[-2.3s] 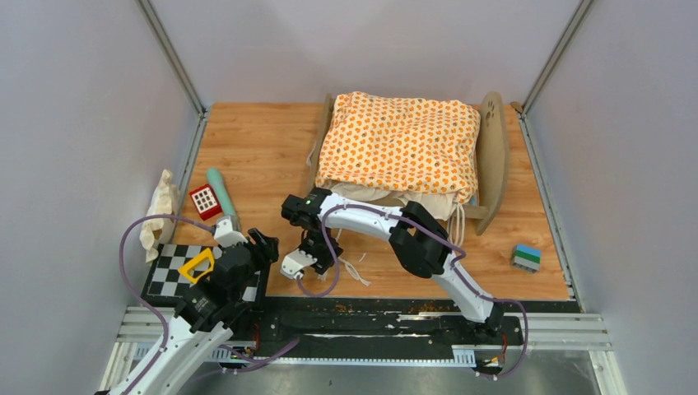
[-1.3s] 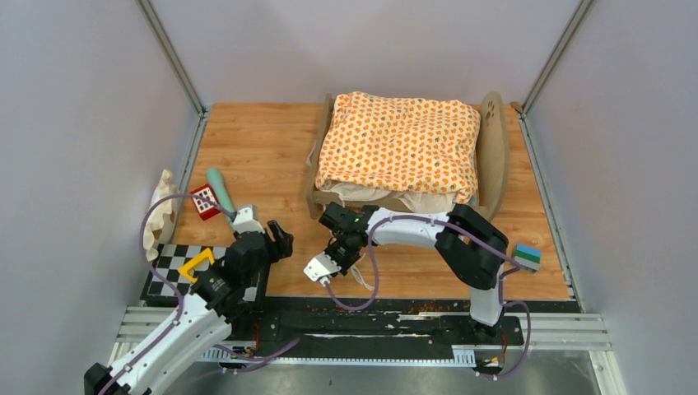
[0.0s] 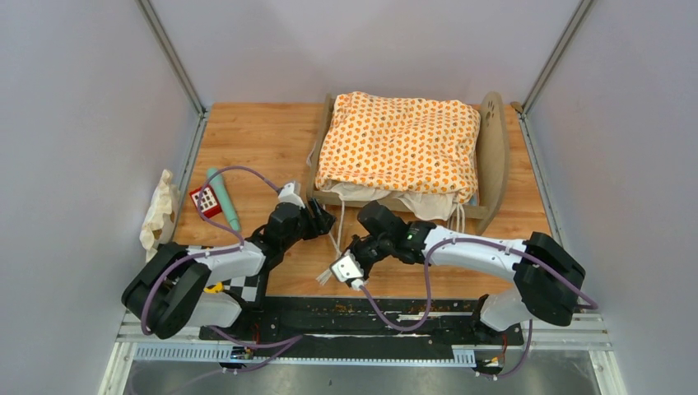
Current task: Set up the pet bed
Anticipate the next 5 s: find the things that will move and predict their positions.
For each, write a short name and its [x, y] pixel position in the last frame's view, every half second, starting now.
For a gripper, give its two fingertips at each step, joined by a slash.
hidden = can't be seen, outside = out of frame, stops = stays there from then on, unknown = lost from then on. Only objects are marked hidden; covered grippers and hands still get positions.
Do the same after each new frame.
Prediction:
robot's left gripper: [320, 221]/[335, 217] [331, 220]/[333, 220] [332, 214]/[332, 214] [331, 216]/[331, 216] [329, 216]/[329, 216] [326, 216]/[326, 216] stops
robot's right gripper: [333, 266]/[333, 266] [335, 267]/[335, 267] [340, 261]/[340, 261] [339, 250]/[339, 249] [346, 238]/[346, 237] [344, 231]/[345, 231] [347, 237]/[347, 237] [340, 242]/[340, 241] [334, 226]/[335, 226] [328, 226]/[328, 225] [322, 231]/[322, 230]

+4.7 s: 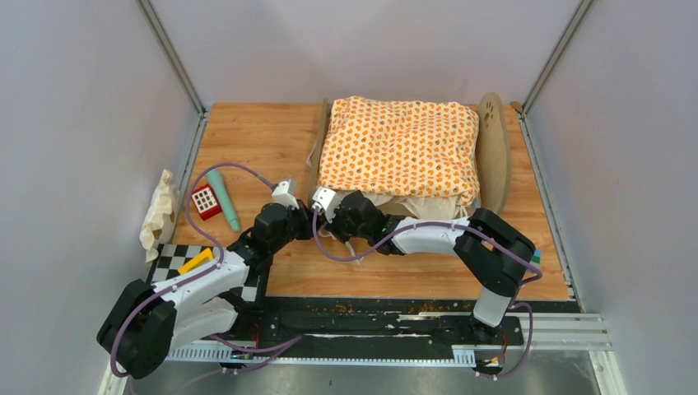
robot's left gripper: [325, 219]/[325, 219] [324, 220]/[324, 220] [319, 212]/[326, 211] [303, 215]/[320, 212] [287, 228]/[305, 218] [281, 224]/[296, 210] [287, 227]/[301, 209] [296, 224]/[308, 209] [305, 214]/[308, 209] stops
robot's right gripper: [324, 227]/[324, 226] [318, 236]/[319, 235] [317, 232]/[317, 231] [317, 225]/[317, 225] [314, 222]/[314, 222] [313, 222]/[313, 221] [312, 222]/[312, 221] [312, 222]/[312, 221] [312, 222]/[312, 221] [315, 226]/[318, 220] [332, 240]/[342, 230]

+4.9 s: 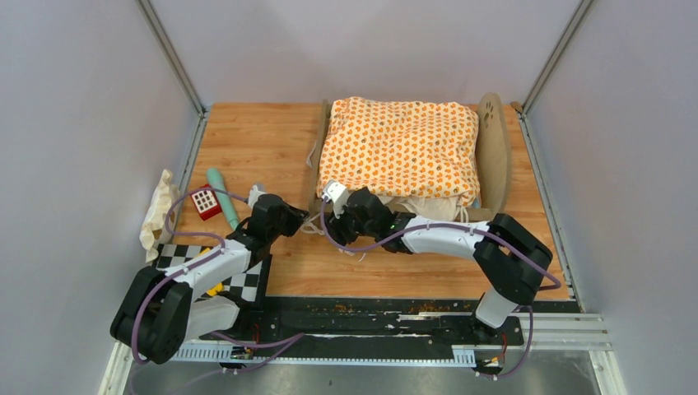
robot's left gripper: [307, 212]/[307, 212] [306, 213]/[306, 213] [305, 214]/[305, 214] [289, 210]/[289, 210] [254, 209]/[254, 209] [236, 209]/[236, 209] [243, 227]/[243, 227] [246, 234]/[246, 234] [242, 237]/[242, 237] [279, 234]/[279, 234] [260, 220]/[284, 210]
robot's right gripper: [327, 234]/[335, 224] [335, 248]/[345, 239] [336, 244]/[337, 244] [370, 254]/[370, 254] [385, 251]/[386, 250] [391, 238]/[392, 237] [396, 206]/[397, 206] [389, 175]/[390, 174] [394, 168]/[394, 168] [354, 248]/[356, 244] [401, 215]/[431, 208]

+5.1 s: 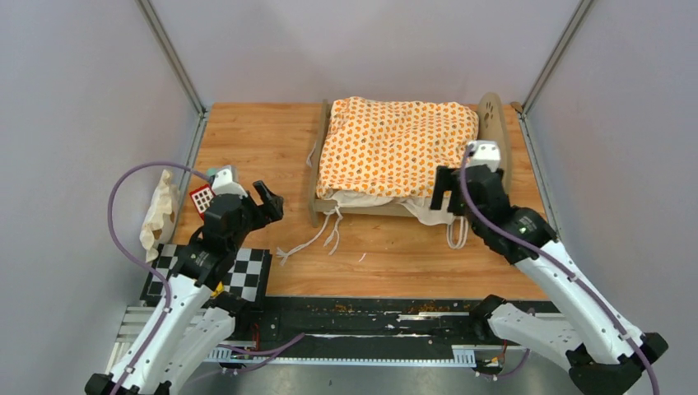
wooden pet bed frame: [411, 160] [410, 160] [399, 158] [355, 167] [335, 166] [338, 165] [345, 166] [351, 167] stops
orange patterned cushion with ties: [399, 154] [398, 154] [390, 150] [346, 163] [325, 165] [328, 163] [335, 163] stops
robot's left gripper: [254, 207]/[281, 198] [262, 208]/[289, 201] [266, 200]/[293, 198] [289, 188]/[312, 195] [341, 179]/[362, 198] [328, 170]/[351, 196] [327, 167]/[350, 193] [367, 160]/[379, 193] [411, 179]/[401, 207] [413, 202]/[400, 220] [410, 191]/[397, 211]
robot's right gripper: [436, 191]/[472, 192] [486, 161]/[522, 169] [486, 160]/[490, 160] [440, 157]/[444, 157] [413, 153]/[429, 152] [402, 144]/[421, 141] [428, 143]/[432, 142] [431, 144]/[452, 146] [462, 158]/[492, 153] [473, 188]/[504, 182] [472, 195]/[503, 189]

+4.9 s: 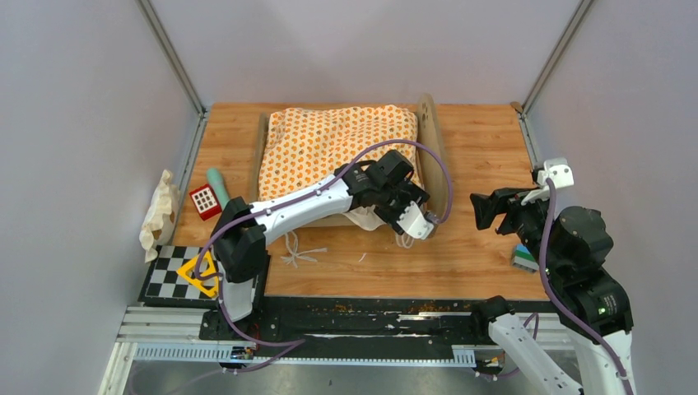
robot's left gripper: [412, 194]/[399, 214] [405, 191]/[396, 204] [404, 194]/[404, 194] [390, 159]/[390, 159] [385, 158]/[385, 158] [383, 153]/[383, 153] [383, 153]/[383, 153] [382, 153]/[382, 153] [382, 153]/[382, 153] [379, 148]/[379, 148] [376, 140]/[376, 140]
robot's right gripper: [472, 193]/[503, 188] [470, 197]/[501, 191] [465, 205]/[494, 198] [433, 209]/[450, 204] [397, 202]/[409, 198] [394, 192]/[406, 188] [391, 196]/[402, 192] [390, 197]/[402, 193] [386, 202]/[399, 198] [387, 206]/[397, 203] [396, 202]/[398, 202]

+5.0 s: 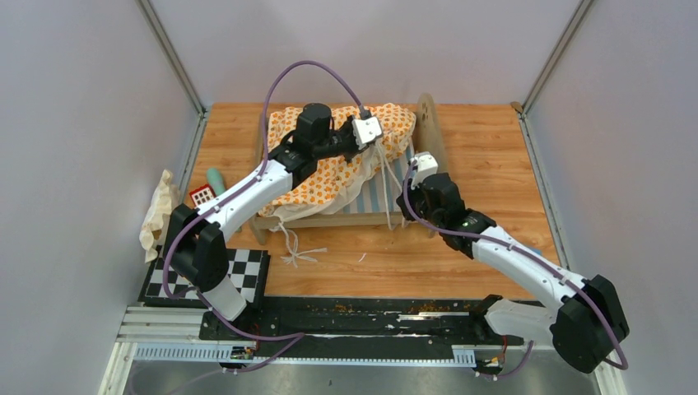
robot's left gripper: [376, 140]/[376, 140] [376, 140]/[376, 140] [377, 141]/[377, 141] [377, 141]/[377, 141] [378, 143]/[378, 143] [380, 150]/[380, 150] [384, 151]/[384, 151] [390, 159]/[390, 159] [395, 163]/[395, 163] [403, 167]/[403, 167] [404, 156]/[404, 156]
robot's right gripper: [398, 200]/[400, 199] [411, 173]/[413, 173] [418, 150]/[421, 149] [414, 132]/[418, 130] [415, 156]/[421, 153] [422, 149]/[426, 147] [433, 125]/[442, 121] [427, 144]/[440, 138] [425, 166]/[449, 155] [430, 184]/[456, 172] [430, 197]/[458, 184]

